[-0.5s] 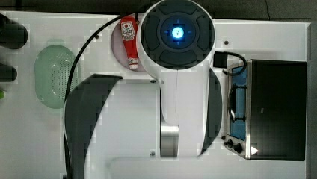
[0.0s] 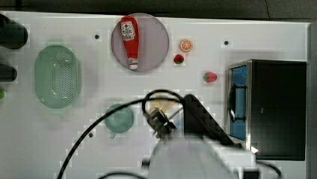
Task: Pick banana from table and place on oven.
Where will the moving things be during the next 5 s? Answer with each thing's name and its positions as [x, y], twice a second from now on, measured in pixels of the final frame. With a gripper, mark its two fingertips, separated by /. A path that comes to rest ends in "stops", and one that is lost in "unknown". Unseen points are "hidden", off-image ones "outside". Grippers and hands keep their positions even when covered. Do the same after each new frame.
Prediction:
peeled yellow toy banana: [161, 103] [161, 103] [161, 103] [161, 103] hidden hidden [162, 95] [160, 93] [174, 77] [209, 70] [257, 91]
gripper: [188, 154]/[163, 123] [186, 132]/[164, 102] [177, 124]/[162, 103] [174, 115]/[160, 97] [168, 117]/[155, 100] [163, 122]/[153, 110] [160, 109]/[155, 103] [160, 108]/[155, 101] [167, 107]/[160, 98] [214, 97]/[207, 85] [280, 115]/[273, 107]

